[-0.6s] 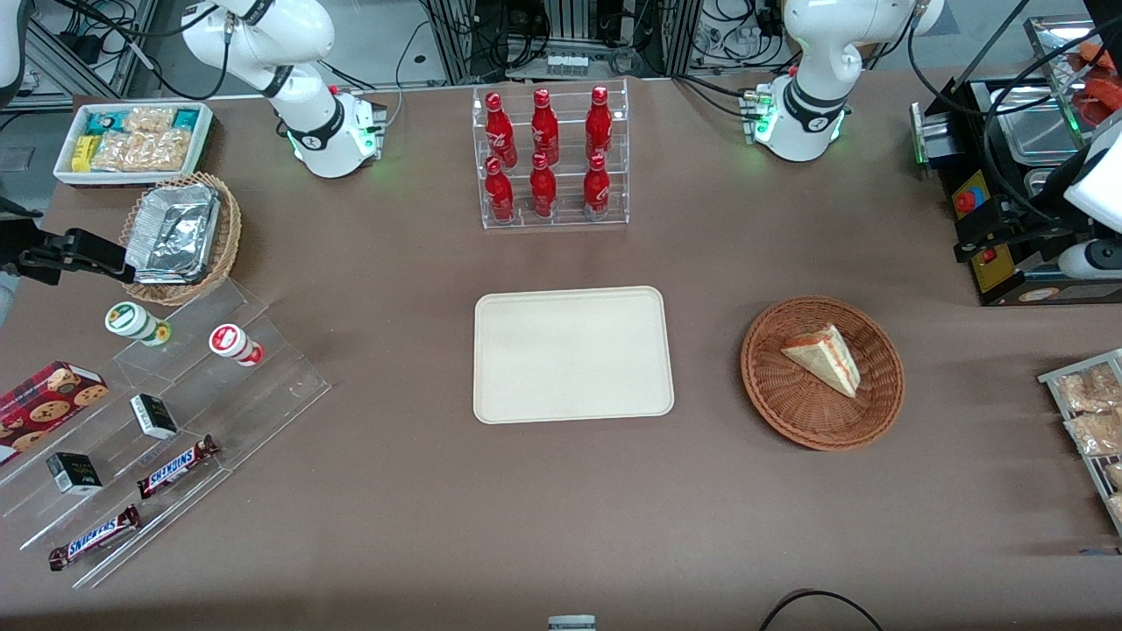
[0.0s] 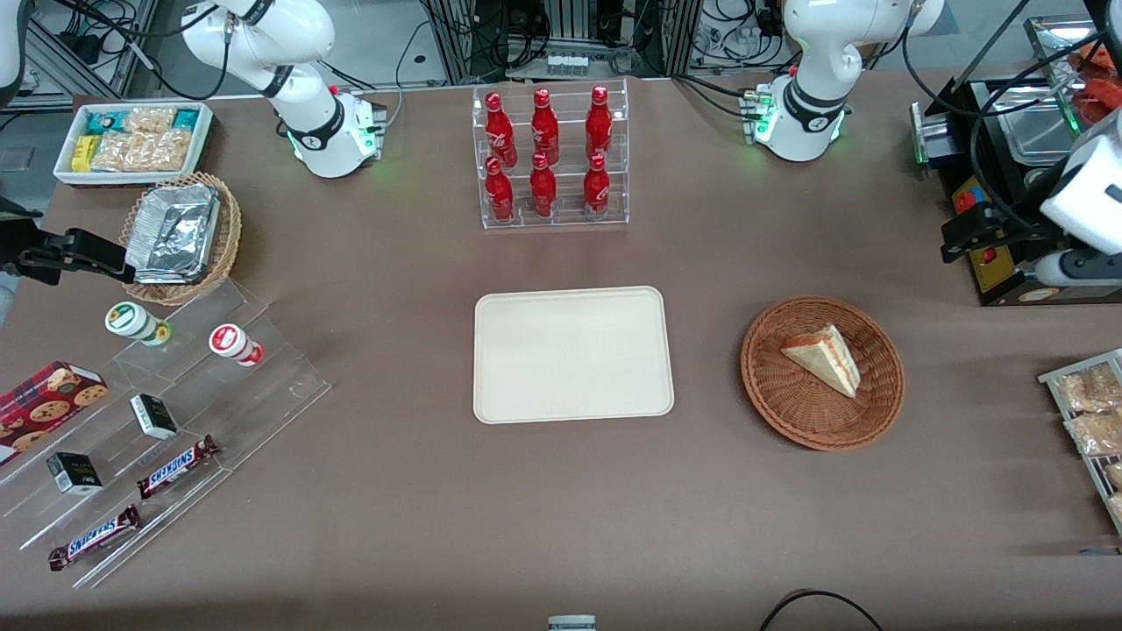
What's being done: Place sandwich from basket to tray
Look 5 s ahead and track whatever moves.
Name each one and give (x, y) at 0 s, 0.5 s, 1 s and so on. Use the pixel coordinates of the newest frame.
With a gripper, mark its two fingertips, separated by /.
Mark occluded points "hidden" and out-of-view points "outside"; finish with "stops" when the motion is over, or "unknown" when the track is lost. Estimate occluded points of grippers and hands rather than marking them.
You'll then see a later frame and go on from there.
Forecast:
triangular sandwich: (824, 358) (824, 358) (824, 358) (824, 360) (824, 362) (824, 364) (801, 348) (724, 347) (599, 362) (567, 365) (562, 365)
gripper: (947, 256)/(1023, 254) (881, 338)/(934, 319) (839, 355)/(872, 324) (820, 354)/(849, 322) (808, 361)/(834, 331) (812, 358)/(826, 343) (833, 327)/(841, 321) (682, 327)/(692, 324) (573, 337)/(583, 336) (559, 344)/(567, 344) (548, 344)/(572, 343)

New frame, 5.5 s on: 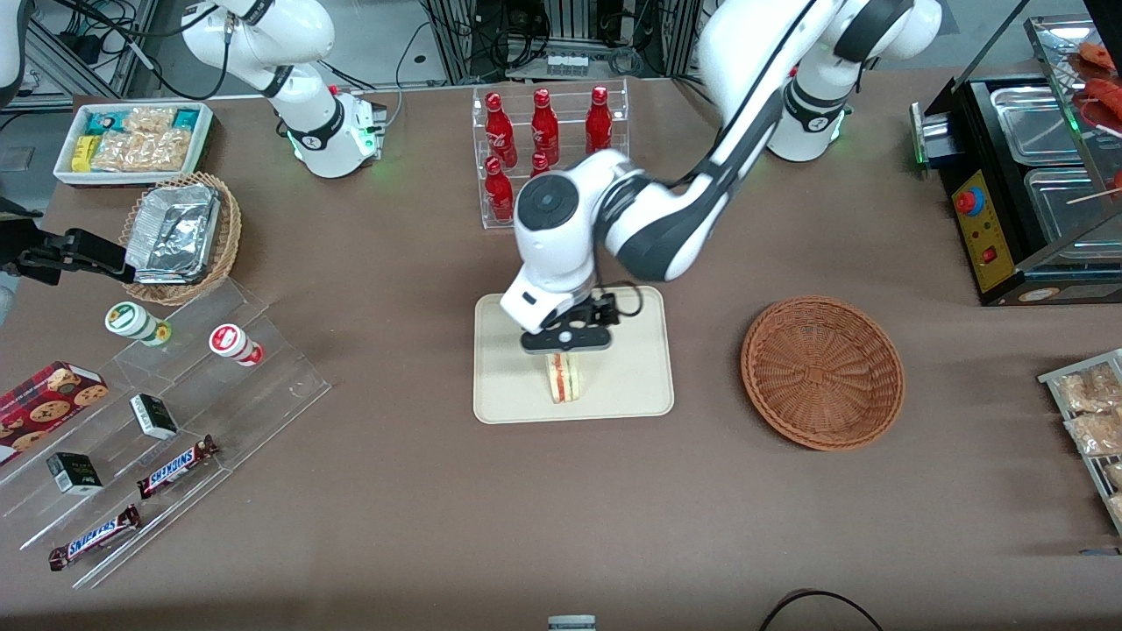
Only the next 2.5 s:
gripper: (547, 335)/(599, 331) (669, 331)/(730, 317) (816, 276)/(883, 270) (887, 253)/(956, 249) (917, 276)/(990, 272) (922, 259)/(994, 254)

